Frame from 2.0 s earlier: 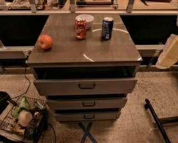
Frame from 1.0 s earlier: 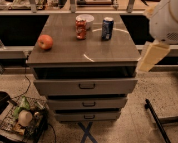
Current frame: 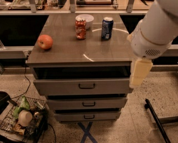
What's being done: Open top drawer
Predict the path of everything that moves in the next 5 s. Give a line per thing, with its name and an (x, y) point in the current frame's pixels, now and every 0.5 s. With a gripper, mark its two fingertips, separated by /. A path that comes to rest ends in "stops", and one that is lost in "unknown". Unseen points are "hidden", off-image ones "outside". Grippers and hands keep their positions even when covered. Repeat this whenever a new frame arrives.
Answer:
robot gripper with yellow fingers: (135, 86)/(129, 38) (130, 94)/(126, 47) (126, 101)/(123, 57) (115, 103)/(112, 61) (105, 105)/(102, 66) (101, 109)/(98, 71) (96, 112)/(95, 75) (94, 113)/(92, 77) (92, 114)/(91, 78) (90, 112)/(90, 82) (88, 107)/(89, 92)

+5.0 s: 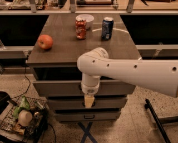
gray drawer with black handle: (86, 82) (85, 85) (86, 87) (86, 88) (86, 89) (86, 91) (86, 92) stops
robot gripper with yellow fingers: (88, 107)/(89, 92) (88, 102)/(88, 99) (88, 102)/(88, 99) (88, 103)/(88, 101) (88, 106)/(88, 103) (88, 108)/(88, 106) (86, 109)/(86, 107) (86, 112)/(86, 110) (87, 111)/(87, 108) (90, 101)/(89, 99) (94, 89)/(93, 86)

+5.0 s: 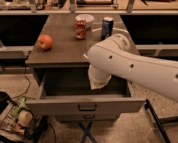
gray drawer with black handle: (86, 93) (86, 93) (86, 93) (86, 93) (86, 95) (86, 99) (86, 102) (87, 104) (87, 106) (87, 108) (87, 113)
robot gripper with yellow fingers: (94, 89)/(93, 86) (98, 85)/(97, 83) (102, 87)/(101, 85) (104, 94)/(103, 92) (103, 100)/(102, 98) (101, 106)/(101, 103) (100, 111)/(99, 108) (97, 118)/(96, 115) (97, 120)/(96, 118) (98, 124)/(95, 113) (104, 134)/(92, 101)

